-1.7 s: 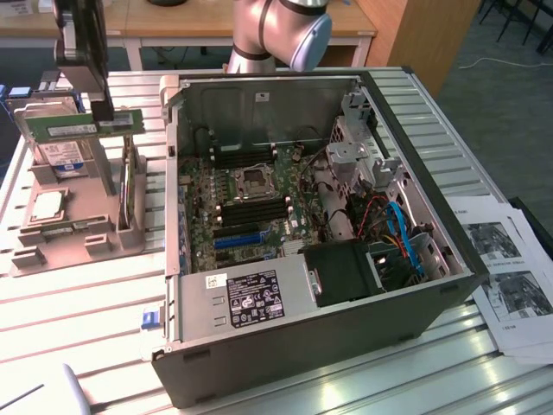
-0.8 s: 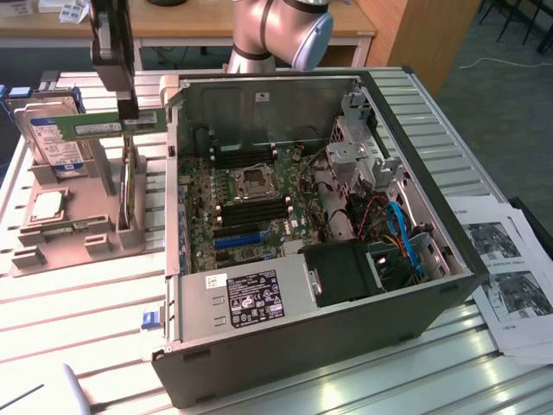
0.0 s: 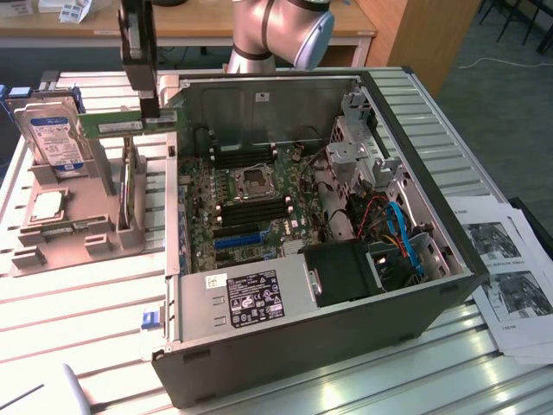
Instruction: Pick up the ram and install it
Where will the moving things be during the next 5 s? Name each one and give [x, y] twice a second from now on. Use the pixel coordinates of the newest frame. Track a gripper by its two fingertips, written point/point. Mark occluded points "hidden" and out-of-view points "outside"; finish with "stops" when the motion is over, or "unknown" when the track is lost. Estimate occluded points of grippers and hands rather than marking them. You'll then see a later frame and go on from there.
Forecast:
green RAM stick: [133, 123] [147, 122] [161, 121] [175, 120] [187, 120] [200, 119] [213, 118] [225, 117] [237, 117] [249, 116] [256, 115]
black robot gripper: [150, 118]/[151, 114] [164, 117]/[164, 113] [177, 116]/[178, 112] [191, 115]/[191, 112] [204, 114]/[204, 110] [217, 113]/[217, 110] [230, 113]/[229, 109] [242, 112]/[241, 109] [254, 111]/[253, 108] [266, 111]/[265, 107] [273, 110]/[273, 107]

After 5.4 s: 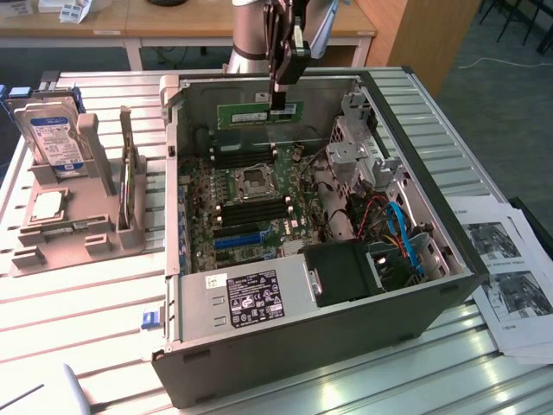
green RAM stick: [260, 115] [262, 116] [264, 117] [262, 133] [262, 139] [262, 144] [261, 150] [261, 151] [261, 153] stops
black robot gripper: [278, 110]/[277, 106] [280, 111]/[279, 107] [281, 112]/[280, 108] [279, 126]/[278, 124] [279, 133]/[278, 130] [278, 139]/[277, 135] [277, 144]/[276, 141] [277, 146]/[276, 143] [277, 148]/[276, 145] stops

